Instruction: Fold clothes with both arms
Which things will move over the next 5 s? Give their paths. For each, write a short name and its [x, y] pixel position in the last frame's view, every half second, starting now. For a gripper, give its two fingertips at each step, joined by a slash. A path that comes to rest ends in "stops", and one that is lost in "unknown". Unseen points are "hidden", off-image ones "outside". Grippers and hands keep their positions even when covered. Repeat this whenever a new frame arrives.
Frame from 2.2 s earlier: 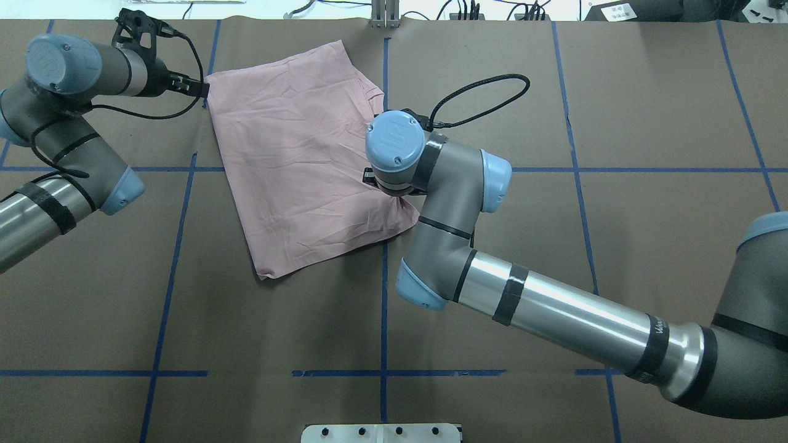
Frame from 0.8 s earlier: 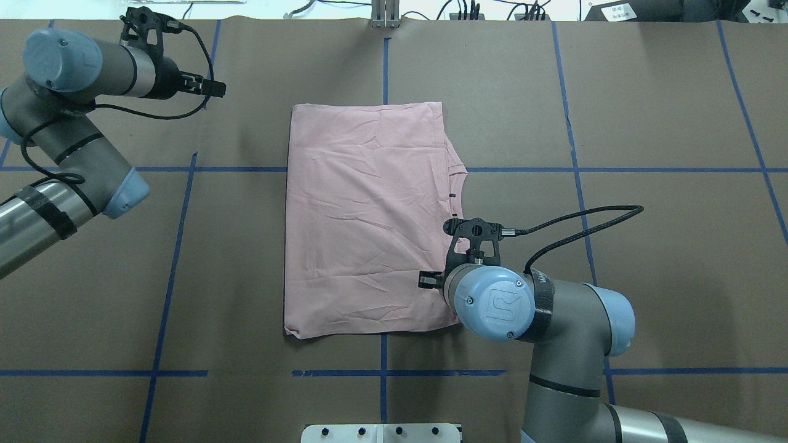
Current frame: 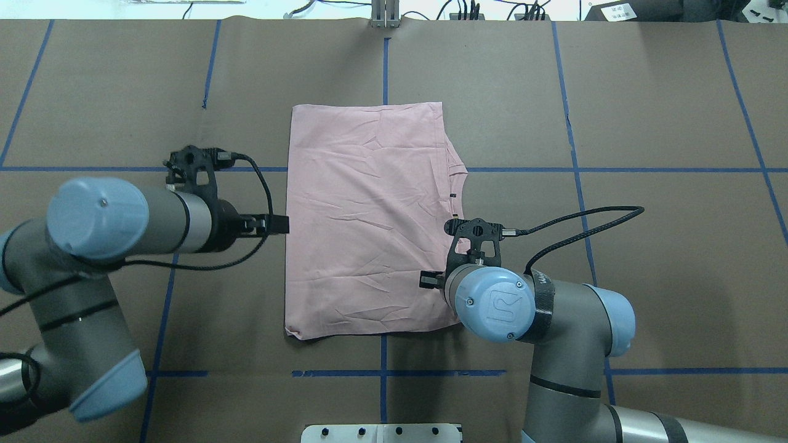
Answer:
pink shirt: [372, 219] [372, 219] [372, 219] [372, 219] [372, 219] [372, 219] [372, 219] [373, 221] [382, 236] [387, 238] [391, 238]
robot's left gripper: [246, 239]/[291, 237] [277, 302]/[306, 298] [281, 315]/[308, 312] [286, 321]/[310, 318] [286, 321]/[310, 319] [285, 323]/[310, 320] [291, 326]/[307, 324] [300, 324]/[301, 324] [299, 336]/[301, 336] [295, 346]/[297, 346] [301, 289]/[302, 289]
robot's right gripper: [449, 278]/[451, 279] [448, 278]/[450, 279] [448, 278]/[450, 278] [448, 278]/[450, 278] [448, 278]/[450, 278] [448, 278]/[450, 278] [448, 278]/[450, 278] [448, 278]/[450, 278] [463, 289]/[466, 290] [474, 325]/[477, 326] [467, 297]/[469, 297]

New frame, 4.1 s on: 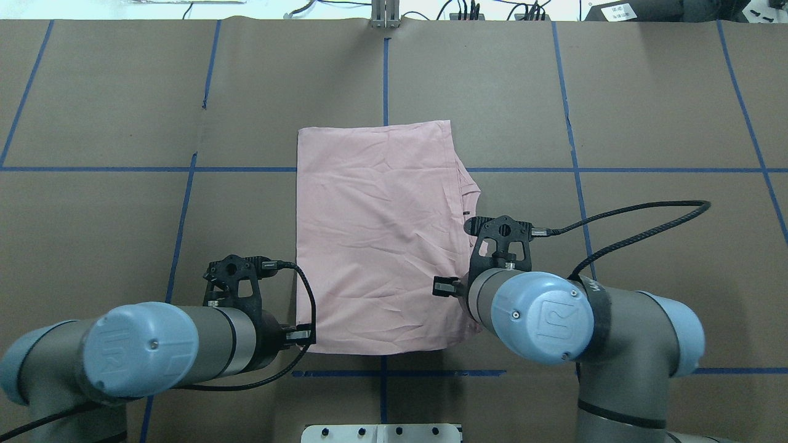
robot's left gripper: [297, 341]/[298, 341] [296, 343]/[297, 343] [302, 272]/[303, 272] [310, 206]/[311, 206] [283, 119]/[309, 121] [253, 112]/[296, 119] [162, 99]/[208, 118] outside/[24, 95] outside outside outside
robot's right gripper: [467, 299]/[470, 300] [473, 327]/[476, 327] [465, 282]/[467, 283] [461, 225]/[464, 226] [445, 148]/[470, 150] [455, 124]/[498, 127] [540, 107]/[587, 105] [688, 115]/[737, 104] [782, 166]/outside outside outside

